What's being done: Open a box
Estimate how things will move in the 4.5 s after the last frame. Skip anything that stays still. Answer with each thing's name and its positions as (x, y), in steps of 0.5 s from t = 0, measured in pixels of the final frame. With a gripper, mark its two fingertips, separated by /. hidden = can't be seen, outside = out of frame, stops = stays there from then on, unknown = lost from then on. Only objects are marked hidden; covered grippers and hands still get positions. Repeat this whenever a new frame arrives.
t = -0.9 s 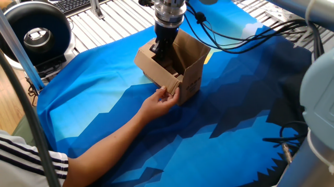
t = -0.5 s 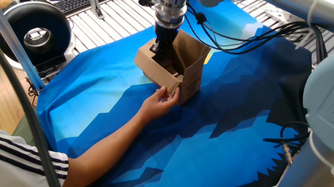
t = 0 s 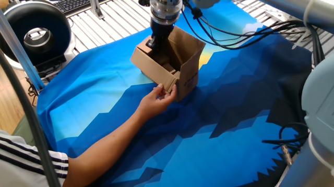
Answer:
gripper: (154, 53)/(155, 53) (149, 47)/(149, 46) (143, 35)/(143, 35) (134, 30)/(135, 30) (128, 33)/(128, 33) (128, 38)/(128, 38) (130, 42)/(130, 42) (141, 33)/(141, 33) (150, 25)/(150, 25) (157, 26)/(157, 26)

